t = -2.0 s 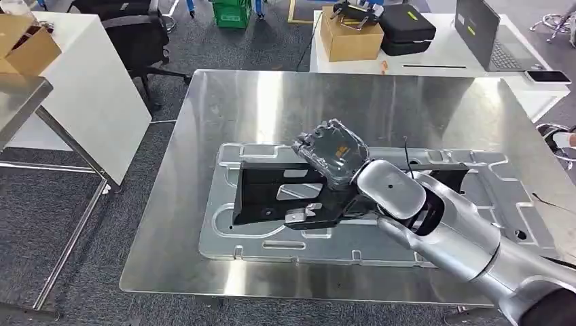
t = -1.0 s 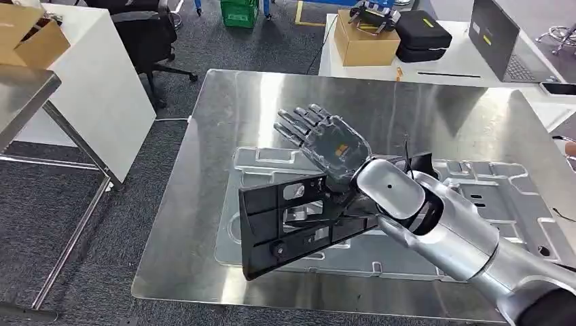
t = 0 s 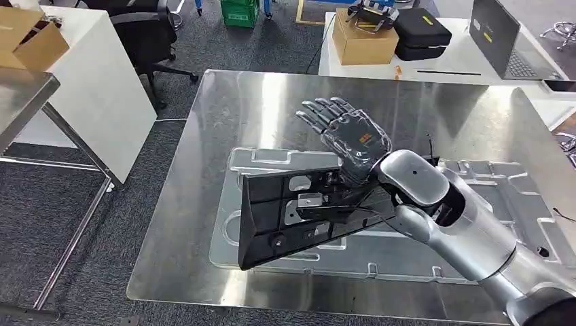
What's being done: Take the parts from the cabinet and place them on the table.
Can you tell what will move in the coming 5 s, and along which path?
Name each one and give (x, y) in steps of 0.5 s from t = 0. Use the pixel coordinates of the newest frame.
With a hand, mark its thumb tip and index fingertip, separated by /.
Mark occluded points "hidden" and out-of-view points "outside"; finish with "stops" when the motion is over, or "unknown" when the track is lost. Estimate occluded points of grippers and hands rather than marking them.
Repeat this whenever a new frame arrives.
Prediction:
black plastic panel: (342, 206) (349, 203) (373, 184) (399, 171) (387, 169) (375, 173) (363, 177) (360, 178) (367, 182) stops
five-fingered robot hand: (324, 180)/(297, 113) (331, 178)/(306, 112) (356, 159)/(346, 100) (375, 149)/(374, 83) (362, 138)/(365, 88) (350, 148)/(351, 97) (337, 159)/(337, 106) stops
human hand on the right: outside outside (434, 185)/(423, 192) (491, 155)/(477, 146) (457, 151)/(445, 141) (443, 145)/(436, 131) (428, 138)/(426, 122) (425, 140)/(422, 120) (526, 163)/(524, 144) outside (443, 146)/(422, 137)

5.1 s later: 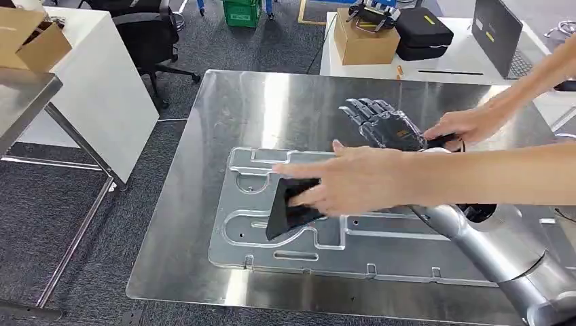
black plastic panel: (367, 182) (392, 176) (383, 179) (375, 182) (370, 184) (370, 184) (370, 184) (364, 172) (358, 161) (361, 144) (361, 122)
five-fingered robot hand: (337, 159)/(338, 108) (342, 153)/(347, 100) (340, 154)/(344, 100) (337, 154)/(342, 101) (336, 155)/(340, 101) (336, 156)/(340, 103) (334, 157)/(337, 104) (333, 155)/(338, 104) (333, 154)/(339, 103) (323, 149)/(328, 97) (315, 151)/(314, 98)
human hand on the right: (443, 146)/(422, 137) (451, 132)/(445, 121) (445, 140)/(438, 129) (440, 147)/(431, 137) (436, 151)/(427, 142) outside outside outside outside outside outside
human hand on the left: (335, 141)/(273, 168) (312, 164)/(262, 189) outside outside outside outside outside outside outside outside outside

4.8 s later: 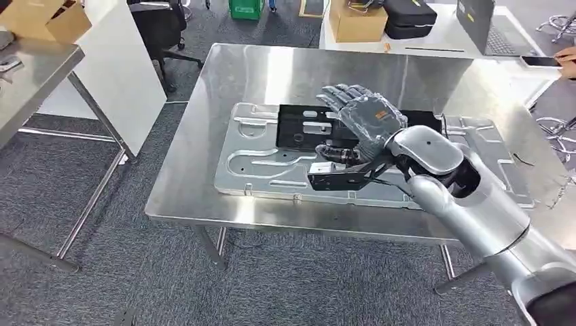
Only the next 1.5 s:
black plastic panel: (359, 131) (364, 108) (363, 87) (363, 75)

